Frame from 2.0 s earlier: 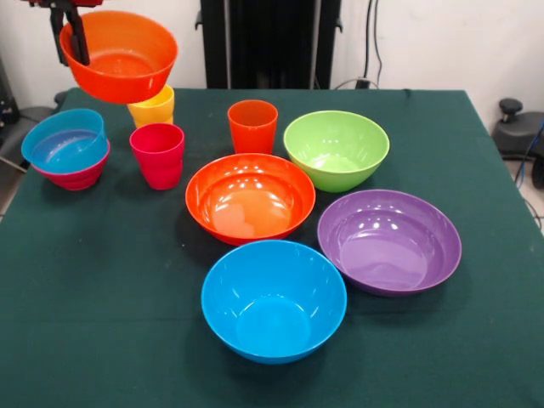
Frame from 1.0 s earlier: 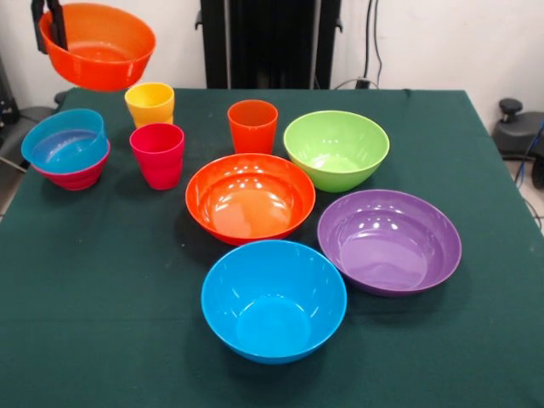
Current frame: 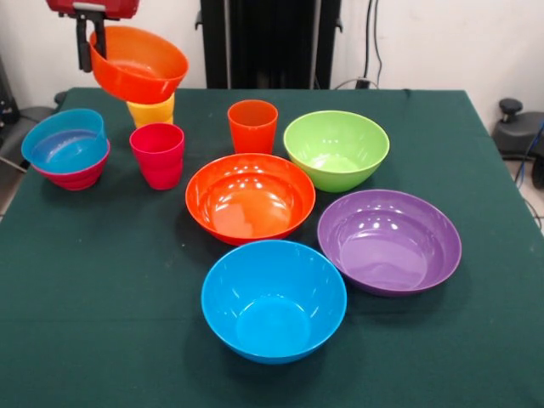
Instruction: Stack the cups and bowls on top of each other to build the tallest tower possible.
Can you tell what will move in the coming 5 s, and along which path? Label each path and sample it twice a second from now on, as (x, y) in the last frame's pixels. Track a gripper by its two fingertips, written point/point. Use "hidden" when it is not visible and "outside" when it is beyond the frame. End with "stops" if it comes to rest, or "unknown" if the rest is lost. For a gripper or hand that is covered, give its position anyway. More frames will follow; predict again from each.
small translucent orange bowl: (139, 65) (129, 59) (113, 58) (100, 59) (95, 64) (83, 71) (59, 69) (18, 73) (40, 99) (62, 110) (65, 111)
gripper: (98, 73)/(98, 73) (90, 67)/(90, 67) (75, 66)/(75, 66) (65, 68)/(65, 68) (60, 72)/(60, 72) (50, 79)/(50, 79) (21, 75)/(21, 75) outside outside (25, 119)/(25, 119) (29, 120)/(29, 120)

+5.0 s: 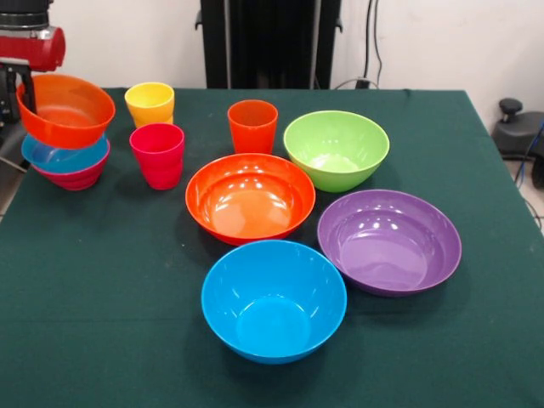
small translucent orange bowl: (65, 111) (76, 110) (84, 109) (86, 107) (75, 96) (58, 83) (57, 100) (63, 105) (78, 108) (91, 111) (91, 111)
gripper: (30, 120)/(30, 120) (43, 119)/(43, 119) (54, 116)/(54, 116) (53, 115)/(53, 115) (44, 104)/(44, 104) (27, 91)/(27, 91) (41, 93)/(12, 90) (42, 95)/(13, 92) stops

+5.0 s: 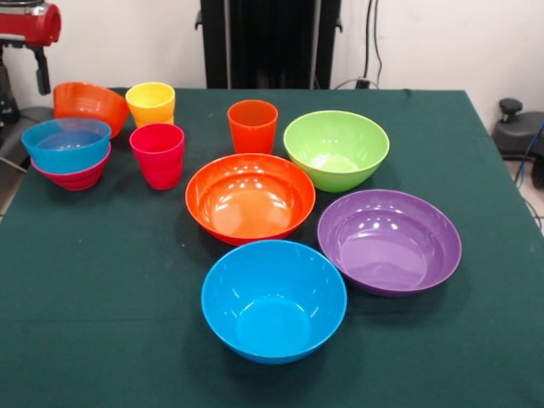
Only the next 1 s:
gripper: (45, 96)/(16, 93) (73, 84)/(43, 82) (130, 82)/(97, 81)

